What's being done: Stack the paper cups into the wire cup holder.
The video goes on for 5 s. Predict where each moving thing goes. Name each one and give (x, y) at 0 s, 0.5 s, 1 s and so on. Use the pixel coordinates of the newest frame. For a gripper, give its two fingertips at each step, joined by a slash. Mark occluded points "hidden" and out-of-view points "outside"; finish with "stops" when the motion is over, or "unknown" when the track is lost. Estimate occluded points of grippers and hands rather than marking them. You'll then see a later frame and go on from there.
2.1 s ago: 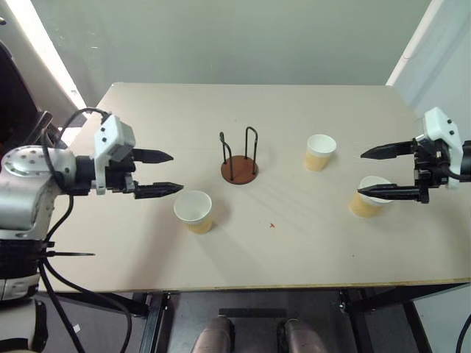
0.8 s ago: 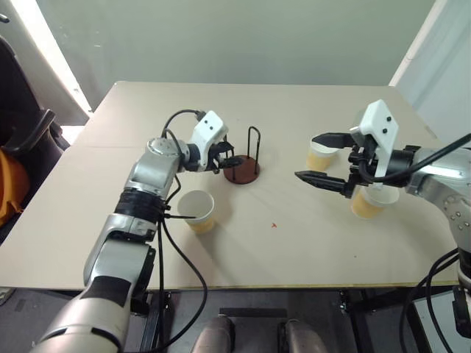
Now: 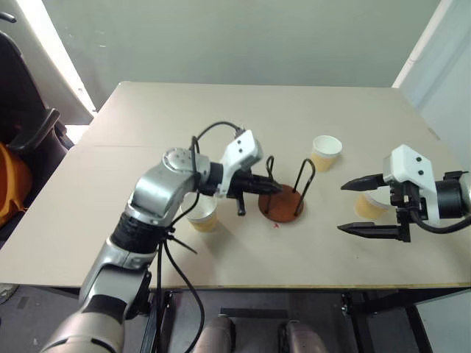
wire cup holder with wooden base: (284, 194) (288, 215) (287, 217) (287, 217) (287, 217) (286, 217) (281, 218) stops
yellow and white paper cup: (375, 197) (375, 197) (375, 197) (375, 197) (374, 197) (360, 189) (317, 158) (292, 183) (284, 210) stops
yellow and white paper cup: (201, 210) (201, 210) (201, 210) (201, 210) (200, 210) (198, 211) (194, 212) stops
left gripper: (280, 187)/(283, 190) (284, 208)/(287, 216) (279, 208)/(286, 240) (249, 177)/(256, 212) (235, 131)/(243, 173) (221, 144)/(228, 186) (214, 148)/(220, 189) (214, 155)/(221, 196) (215, 153)/(223, 192) (211, 140)/(223, 178) (206, 146)/(219, 183)
right gripper: (340, 188)/(337, 227) (338, 195)/(336, 235) (351, 194)/(350, 233) (382, 184)/(378, 218) (371, 194)/(368, 218) (365, 190)/(359, 201) (328, 163)/(323, 176) (301, 182)/(304, 197) (293, 171)/(313, 200) (312, 137)/(317, 168) (314, 145)/(317, 171)

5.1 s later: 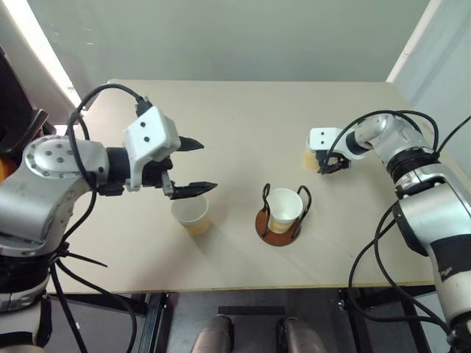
yellow and white paper cup: (317, 152) (310, 148) (299, 142) (291, 164) (289, 179) (288, 183) (281, 200) (279, 204) (279, 204) (283, 204) (289, 204)
yellow and white paper cup: (191, 213) (190, 212) (189, 212) (189, 212) (189, 212) (189, 212) (189, 212) (189, 212) (189, 212) (188, 209) (225, 174)
left gripper: (205, 147)/(218, 185) (203, 149)/(214, 189) (203, 152)/(212, 193) (203, 155)/(210, 195) (202, 156)/(210, 197) (205, 158)/(213, 199) (205, 159)/(213, 200) (198, 155)/(194, 194) (200, 174)/(189, 205) (197, 189)/(193, 198) (233, 152)/(231, 157)
right gripper: (314, 146)/(317, 171) (313, 150)/(312, 162) (308, 150)/(305, 160) (304, 173)/(301, 183) (302, 186)/(301, 196) (301, 190)/(300, 199) (288, 184)/(311, 206) (254, 142)/(263, 186) (255, 148)/(259, 195) (269, 152)/(272, 199) (327, 157)/(328, 201)

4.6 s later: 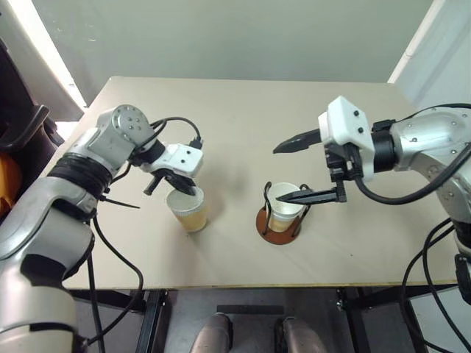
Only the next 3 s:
wire cup holder with wooden base: (281, 217) (286, 217) (289, 218) (293, 219) stops
yellow and white paper cup: (283, 210) (288, 210) (292, 211) (296, 213) stops
yellow and white paper cup: (284, 204) (290, 204) (294, 205) (297, 207) stops
yellow and white paper cup: (188, 209) (234, 165) (257, 174) (279, 182) (294, 189) (298, 195) (302, 201)
left gripper: (197, 191)/(194, 196) (242, 142)/(241, 147) (268, 152)/(266, 157) (294, 162)/(292, 167) (307, 168)/(303, 176) (293, 164)/(282, 182) (279, 160)/(261, 189)
right gripper: (272, 152)/(275, 199) (341, 158)/(341, 202) (348, 164)/(345, 208) (355, 169)/(349, 215) (360, 174)/(351, 219) (361, 168)/(352, 211) (361, 163)/(352, 202)

